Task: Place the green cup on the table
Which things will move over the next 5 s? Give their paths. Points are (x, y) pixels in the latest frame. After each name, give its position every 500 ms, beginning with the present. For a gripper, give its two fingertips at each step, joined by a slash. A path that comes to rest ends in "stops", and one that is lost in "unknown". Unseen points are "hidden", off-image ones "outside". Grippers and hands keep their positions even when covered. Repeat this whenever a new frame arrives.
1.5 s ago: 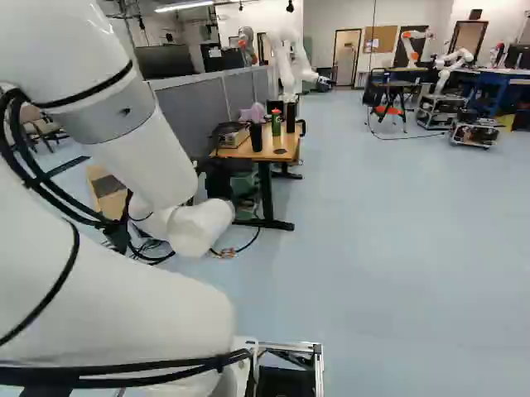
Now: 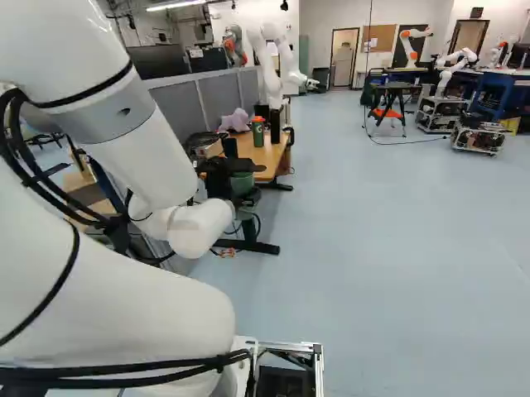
green cup: (243, 195) (243, 195) (245, 190) (250, 176) (255, 163) (262, 154) (266, 152) (267, 152) (265, 153) (263, 157) (261, 161)
black two-finger gripper: (252, 167)/(259, 193) (252, 167)/(259, 193) (254, 161)/(261, 187) (258, 147)/(265, 174) (264, 134)/(271, 160) (269, 126)/(276, 151) (273, 125)/(278, 149) (274, 127)/(279, 150) (272, 129)/(276, 152) (270, 135)/(274, 156) (269, 141)/(272, 160)

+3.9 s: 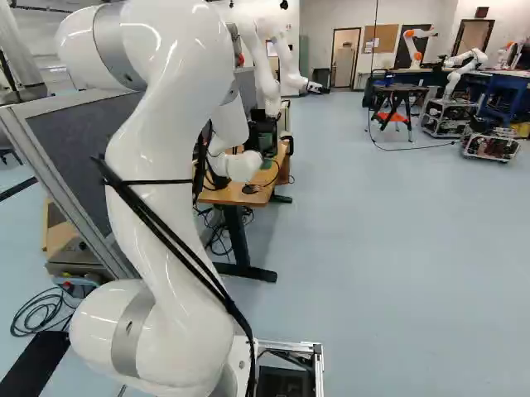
green cup: (266, 152) (264, 156) (262, 160) stops
black two-finger gripper: (272, 128)/(277, 151) (271, 134)/(275, 155) (269, 140)/(272, 160) (268, 141)/(272, 161) (267, 139)/(273, 161) (265, 138)/(274, 162) (263, 140)/(273, 165) (261, 142)/(272, 168) (259, 144)/(271, 170) (258, 144)/(271, 172) (256, 149)/(271, 178)

